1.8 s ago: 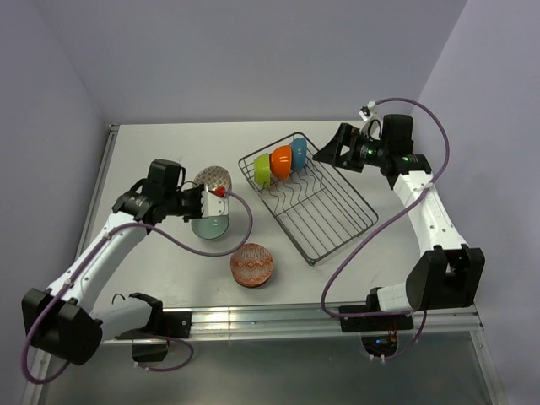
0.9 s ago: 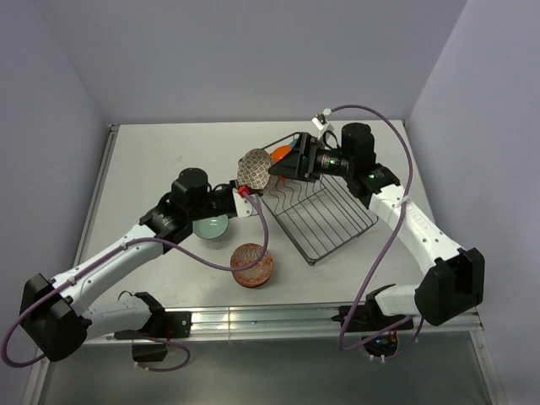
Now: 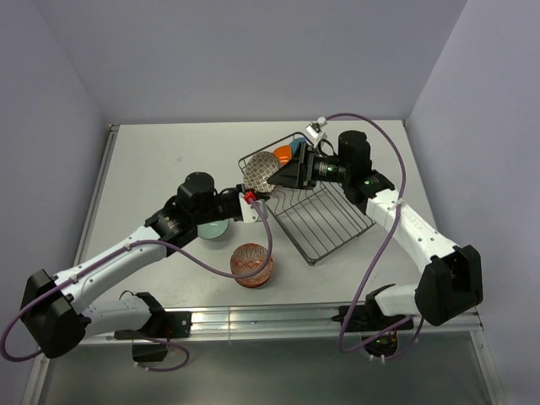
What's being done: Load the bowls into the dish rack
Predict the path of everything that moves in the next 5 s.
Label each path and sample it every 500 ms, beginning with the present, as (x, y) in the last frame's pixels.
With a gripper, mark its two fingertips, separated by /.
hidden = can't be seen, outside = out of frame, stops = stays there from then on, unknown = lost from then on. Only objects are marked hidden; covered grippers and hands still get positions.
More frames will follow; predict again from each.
brown and white patterned bowl: (262, 172) (293, 175) (297, 200) (300, 208) (300, 208) (300, 209) (300, 211) (299, 214) (297, 216) stops
robot's left gripper: (269, 193)/(270, 196) (262, 178)/(269, 207) (232, 156)/(250, 182) (228, 157)/(247, 180) (227, 160)/(245, 183) stops
robot's right gripper: (268, 179)/(277, 182) (296, 180)/(308, 181) (303, 208)/(319, 199) (297, 215)/(314, 203) (297, 216)/(312, 203) (295, 217)/(309, 203) (296, 219)/(311, 205) (296, 223)/(311, 209) (295, 225)/(309, 212) stops

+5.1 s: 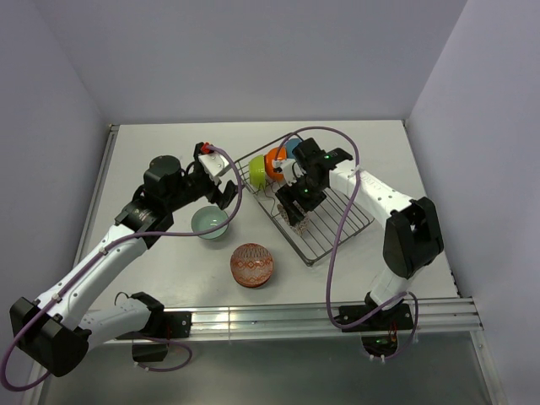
brown and white patterned bowl: (294, 217) (294, 217) (301, 209) (301, 213) (298, 216) (299, 220) (295, 224) stops
robot's left gripper: (226, 161)/(244, 184) (225, 160)/(244, 184) (225, 163)/(242, 187) (224, 165)/(242, 188) (224, 165)/(242, 188) (224, 164)/(242, 188) (224, 164)/(242, 188) (221, 165)/(239, 188) (187, 187)/(207, 199) (191, 213)/(206, 221) (202, 222)/(203, 222)
robot's right gripper: (293, 224)/(307, 211) (293, 223)/(308, 210) (299, 216)/(314, 203) (299, 220)/(313, 207) (296, 225)/(310, 211) (293, 229)/(310, 211) (290, 227)/(307, 210) (288, 222)/(305, 205) (300, 179)/(322, 165) (302, 175)/(323, 164) (300, 193)/(319, 185)

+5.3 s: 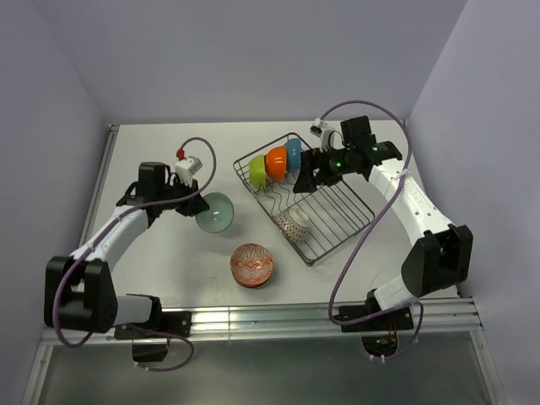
pale mint green bowl: (214, 213) (231, 189) (241, 176) (244, 174) (250, 172) (292, 185) (312, 199) (312, 212) (310, 218) stops
robot's left gripper: (208, 206)/(208, 206) (230, 171)/(230, 171) (240, 170)/(240, 170) (241, 168)/(241, 168) (237, 164)/(245, 167) (231, 168)/(245, 175) stops
robot's right gripper: (294, 190)/(312, 183) (267, 168)/(280, 167) (251, 172)/(264, 173) (250, 174)/(259, 175) (258, 170)/(266, 173) (302, 183)/(315, 178) (314, 200)/(328, 191) (311, 214)/(324, 204) (308, 218)/(321, 210) (307, 219)/(320, 210) (301, 222)/(318, 212)

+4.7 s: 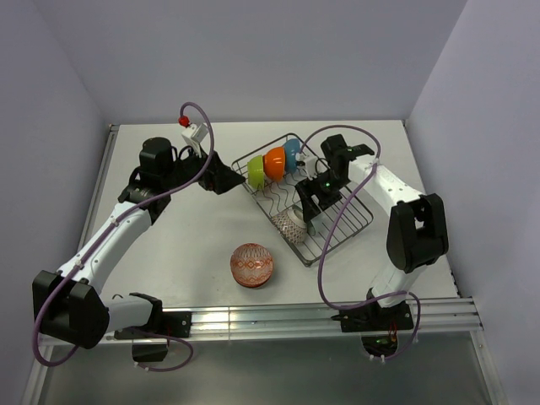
blue zigzag bowl with red patterned interior: (251, 264) (251, 264) (251, 264) (251, 264) (251, 264) (251, 264) (249, 265) (250, 263) (256, 233) (261, 195) (264, 174)
robot's left gripper: (230, 169)/(245, 178) (230, 171)/(245, 179) (230, 172)/(244, 181) (229, 174)/(243, 184) (223, 203)/(236, 220) (237, 240)/(244, 259) (242, 250)/(242, 250) (245, 246)/(245, 246) (244, 215)/(244, 215) (249, 175)/(249, 175) (252, 167)/(252, 167)
robot's right gripper: (304, 221)/(319, 211) (299, 220)/(316, 210) (298, 221)/(314, 211) (297, 224)/(313, 213) (298, 219)/(315, 208) (301, 198)/(320, 187) (306, 186)/(327, 176) (305, 179)/(324, 170) (298, 179)/(315, 174) (284, 158)/(296, 164) (273, 165)/(283, 170)

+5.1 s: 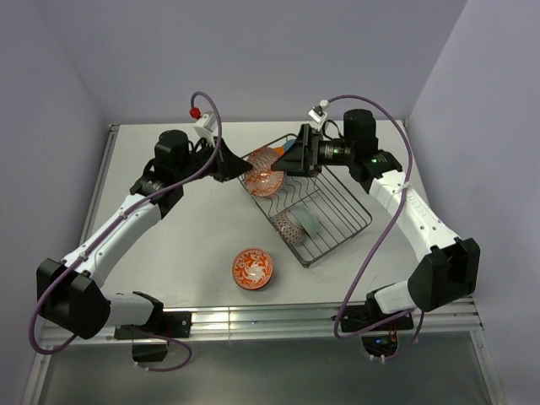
blue zigzag bowl with red patterned interior: (264, 172) (264, 172) (275, 167) (312, 181) (326, 189) (323, 202) (316, 213) (316, 213) (314, 214) (309, 215) (308, 215)
robot's left gripper: (252, 165)/(252, 165) (252, 166)/(252, 166) (246, 166)/(258, 169) (240, 173)/(256, 179) (239, 175)/(255, 182) (239, 176)/(255, 183) (239, 177)/(255, 185) (238, 180)/(254, 188) (237, 180)/(253, 189) (236, 183)/(252, 194) (238, 229)/(243, 252)
robot's right gripper: (271, 166)/(281, 172) (272, 170)/(278, 175) (281, 166)/(287, 170) (314, 180)/(326, 176) (326, 190)/(339, 182) (323, 202)/(336, 194) (314, 215)/(326, 206) (310, 217)/(326, 206) (307, 215)/(323, 204) (303, 217)/(318, 206) (305, 197)/(322, 186)

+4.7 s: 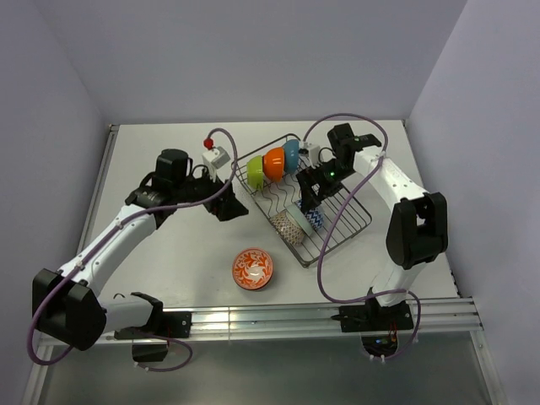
orange and white floral bowl: (252, 268) (252, 268) (252, 268) (252, 269) (252, 269) (256, 258) (261, 223) (264, 185) (263, 174) stops
robot's left gripper: (235, 196)/(248, 211) (249, 239)/(245, 265) (262, 243)/(257, 255) (261, 251)/(261, 253) (261, 252)/(261, 252) (261, 244)/(261, 244) (256, 203)/(256, 203) (252, 171)/(252, 171) (249, 163)/(249, 163) stops
robot's right gripper: (303, 211)/(318, 200) (309, 184)/(327, 172) (315, 178)/(335, 164) (317, 186)/(337, 173) (318, 184)/(338, 170) (315, 179)/(335, 168) (305, 186)/(321, 183) (289, 184)/(302, 188) (276, 180)/(287, 187) (267, 172)/(277, 183) (264, 176)/(270, 185)

